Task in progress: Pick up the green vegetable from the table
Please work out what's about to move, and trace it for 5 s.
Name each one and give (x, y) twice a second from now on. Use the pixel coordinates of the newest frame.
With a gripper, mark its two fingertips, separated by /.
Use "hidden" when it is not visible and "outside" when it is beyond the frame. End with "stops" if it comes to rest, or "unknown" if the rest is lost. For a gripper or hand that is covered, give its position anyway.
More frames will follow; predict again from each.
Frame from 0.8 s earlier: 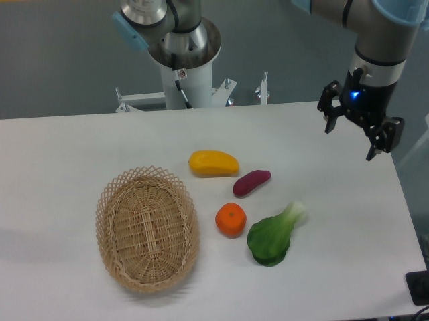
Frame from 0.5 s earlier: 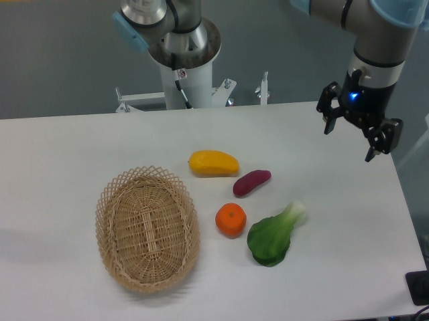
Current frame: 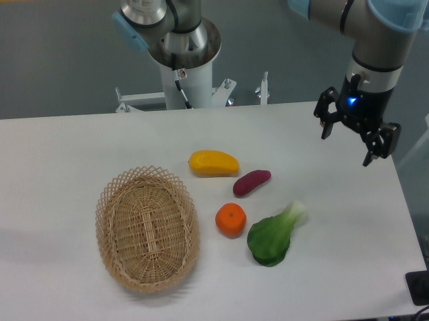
green bok choy: (274, 236) (274, 236) (274, 236) (274, 236) (274, 236) (274, 236) (275, 237) (280, 241) (271, 243) (259, 245) (253, 239)
gripper: (367, 161)/(328, 137) (342, 188)/(309, 161) (328, 217)/(296, 194) (319, 220)/(290, 199) (314, 221)/(285, 200) (309, 224)/(281, 204) (305, 222)/(291, 211) (304, 220)/(296, 214) (312, 225)/(302, 219) (284, 221)/(271, 217) (280, 214)/(266, 210)

